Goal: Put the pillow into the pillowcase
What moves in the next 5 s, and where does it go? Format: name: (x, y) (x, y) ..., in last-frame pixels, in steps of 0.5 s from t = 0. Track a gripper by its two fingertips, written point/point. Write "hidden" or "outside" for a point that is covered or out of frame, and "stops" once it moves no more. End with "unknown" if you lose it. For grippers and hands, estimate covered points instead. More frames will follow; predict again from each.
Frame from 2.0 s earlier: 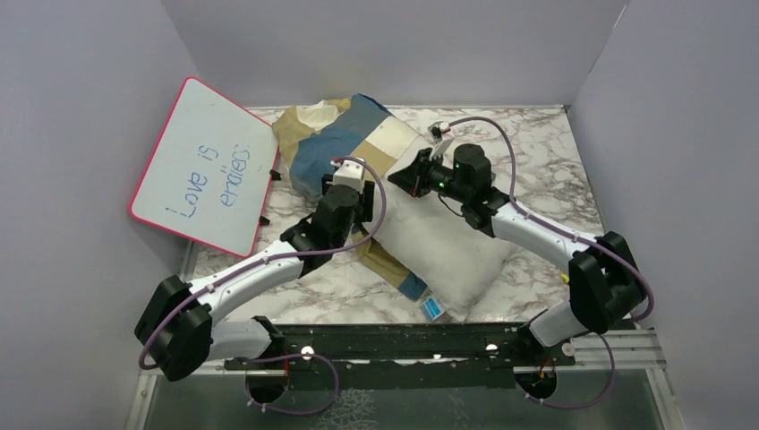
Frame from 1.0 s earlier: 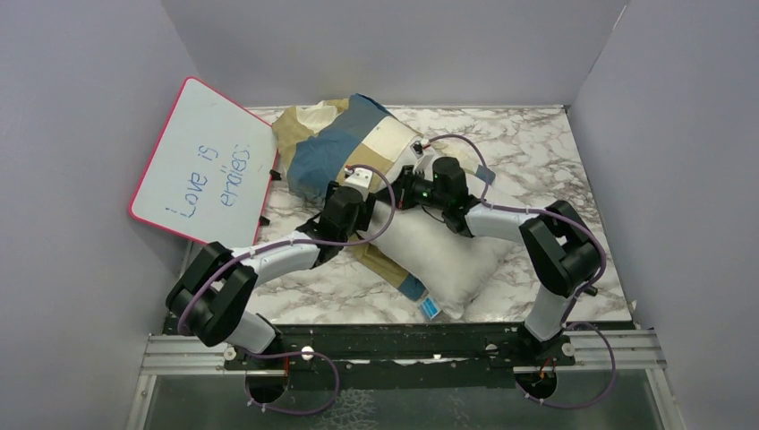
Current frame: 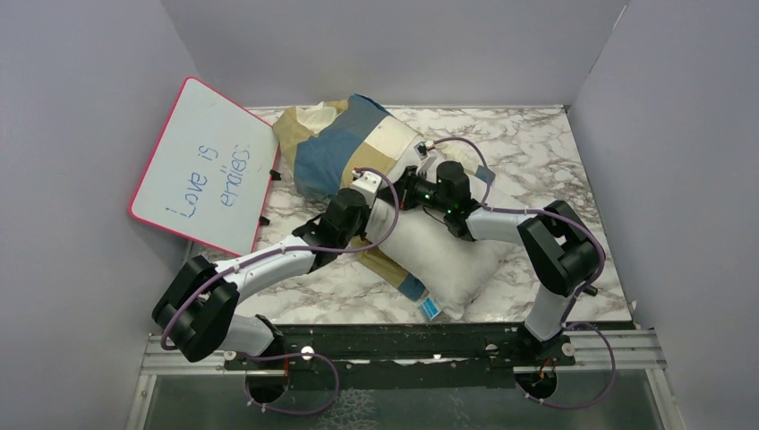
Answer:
white pillow: (429, 228) (429, 228) (429, 228) (429, 228) (429, 228) (429, 228) (429, 228) (429, 228) (430, 229) (437, 227) (445, 230)
robot's left gripper: (361, 210)/(367, 213) (366, 210)/(368, 211) (368, 206)/(372, 208) (358, 188)/(379, 195) (366, 183)/(372, 185) (355, 182)/(378, 191) (356, 171)/(372, 177) (370, 172)/(370, 172) (383, 197)/(383, 197) (389, 198)/(389, 198) (392, 204)/(392, 204)
robot's right gripper: (377, 193)/(377, 193) (377, 193)/(377, 193) (379, 192)/(379, 192) (379, 191)/(379, 191) (379, 191)/(379, 191) (378, 191)/(378, 191) (378, 191)/(378, 191) (378, 191)/(378, 191) (379, 194)/(379, 194) (403, 181)/(418, 178) (439, 145)/(457, 143)

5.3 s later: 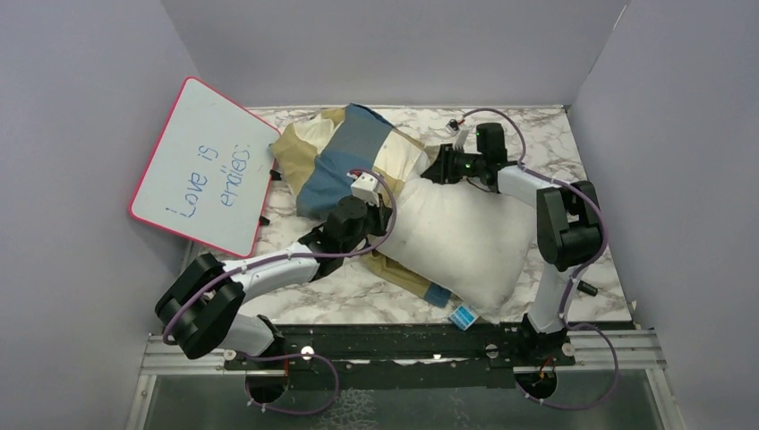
white pillow: (449, 232) (445, 233) (440, 235) (435, 236) (435, 236) (435, 238) (433, 244) stops
blue and tan pillowcase: (352, 177) (348, 181) (343, 185) (338, 189) (338, 189) (338, 189) (342, 189) (349, 184) (353, 186) stops
robot's left gripper: (393, 210)/(393, 210) (394, 202)/(410, 208) (381, 161)/(406, 170) (390, 156)/(411, 170) (387, 149)/(397, 157) (414, 164)/(414, 164) (430, 169)/(430, 169) (439, 162)/(445, 165) (386, 146)/(408, 155) (337, 199)/(359, 200) (319, 218)/(336, 213)
robot's right gripper: (419, 179)/(422, 178) (415, 178)/(415, 178) (410, 182)/(410, 182) (409, 182)/(410, 182) (409, 182)/(409, 182) (410, 183)/(410, 183) (412, 182)/(412, 182) (423, 175)/(425, 176) (427, 168)/(440, 170) (393, 194)/(410, 186) (362, 248)/(380, 217)

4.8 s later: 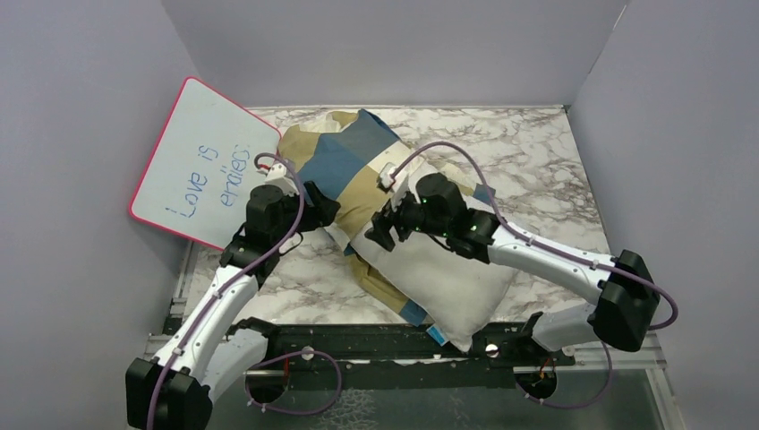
white pillow: (428, 245) (429, 244) (424, 232) (425, 230) (426, 229) (427, 230) stops
blue and tan pillowcase: (356, 185) (359, 184) (361, 170) (362, 167) (362, 165) stops
robot's left gripper: (319, 207)/(340, 204) (320, 231)/(338, 224) (334, 240)/(352, 234) (344, 236)/(361, 231) (362, 221)/(362, 221) (375, 244)/(375, 244) (371, 248)/(380, 248) (366, 238)/(384, 240) (357, 184)/(384, 190) (372, 163)/(397, 176) (377, 162)/(399, 179)
robot's right gripper: (366, 232)/(383, 208) (366, 233)/(375, 219) (372, 198)/(372, 198) (370, 197)/(371, 197) (366, 195)/(366, 195) (370, 187)/(371, 187) (368, 195)/(378, 191) (389, 204)/(400, 199) (404, 184)/(406, 184) (398, 191)/(399, 190) (397, 191)/(398, 190)

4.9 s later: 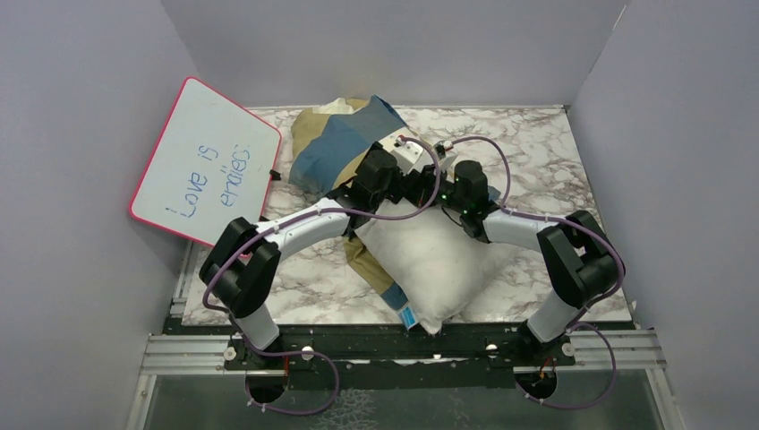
white pillow: (427, 235) (427, 235) (427, 238) (429, 238) (430, 237) (434, 237) (429, 230) (403, 173) (386, 130) (389, 121) (387, 118)
blue and tan pillowcase: (356, 165) (356, 165) (356, 165) (358, 163) (355, 165) (358, 166) (362, 167) (343, 157) (330, 151) (334, 157) (332, 157)
robot's left gripper: (377, 162)/(400, 179) (373, 149)/(387, 160) (387, 158)/(387, 158) (403, 184)/(403, 184) (386, 168)/(403, 174) (414, 179)/(439, 209) (458, 234)/(466, 251) (405, 124)/(405, 124) (389, 103)/(389, 103) (374, 83)/(374, 83) (373, 82)/(373, 82)
robot's right gripper: (397, 191)/(398, 190) (396, 191)/(397, 191) (395, 190)/(396, 190) (398, 193)/(399, 193) (403, 180)/(417, 179) (444, 139)/(473, 146) (475, 137)/(501, 148) (477, 149)/(499, 160) (451, 172)/(469, 183) (426, 146)/(442, 154) (369, 157)/(375, 158)

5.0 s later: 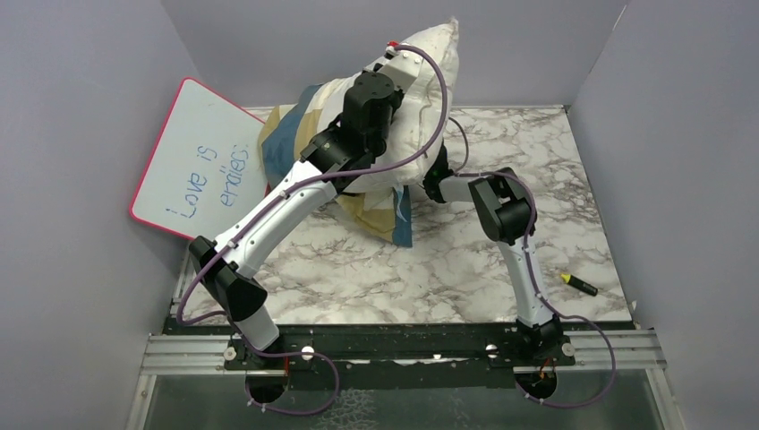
white pillow: (387, 118) (385, 124) (394, 135) (413, 150) (423, 158) (421, 154) (418, 150) (431, 113) (461, 98) (427, 104) (409, 187)
blue and tan pillowcase: (332, 157) (337, 164) (359, 177) (366, 183) (370, 187) (370, 188) (370, 189) (407, 191) (468, 196) (450, 196) (446, 185)
robot's left gripper: (373, 82)/(373, 82) (370, 89)/(370, 89) (371, 109)/(371, 109) (373, 125)/(373, 125) (375, 122)/(390, 128) (338, 126)/(359, 133) (340, 113)/(358, 122) (413, 112)/(413, 112) (437, 99)/(437, 99) (436, 123)/(436, 123) (440, 95)/(440, 95)
robot's right gripper: (368, 157)/(376, 158) (415, 137)/(415, 137) (443, 151)/(443, 151) (457, 160)/(457, 160) (446, 168)/(446, 168) (446, 170)/(446, 170) (445, 167)/(445, 167) (467, 73)/(467, 73) (496, 29)/(496, 29) (483, 47)/(483, 47) (484, 66)/(484, 66)

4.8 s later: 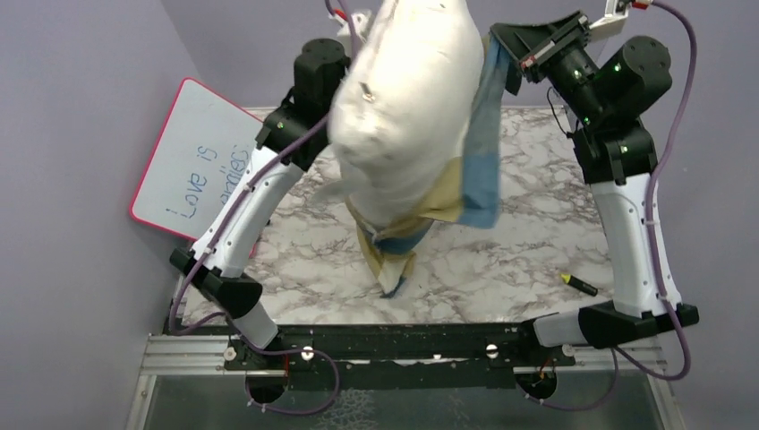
white pillow: (406, 113) (414, 273) (410, 317) (400, 318) (390, 273) (380, 224) (377, 210) stops
blue and tan pillowcase: (435, 191) (459, 177) (462, 186) (459, 203) (457, 187) (455, 168) (451, 160) (448, 157) (448, 157) (447, 157) (465, 180)
robot's left gripper: (417, 88)/(417, 88) (389, 102)/(402, 105) (350, 195)/(373, 199) (372, 248)/(392, 252) (402, 203)/(402, 203) (396, 135)/(396, 135) (316, 129)/(342, 122) (305, 224)/(330, 214) (301, 222)/(331, 211) (310, 234)/(336, 222) (355, 207)/(356, 207)
robot's right gripper: (497, 26)/(497, 26) (480, 85)/(480, 85) (456, 103)/(456, 103) (444, 150)/(444, 150) (438, 129)/(438, 129) (405, 148)/(405, 148) (414, 150)/(436, 142) (444, 156)/(474, 156) (449, 160)/(480, 160) (440, 163)/(445, 161) (381, 188)/(382, 187)

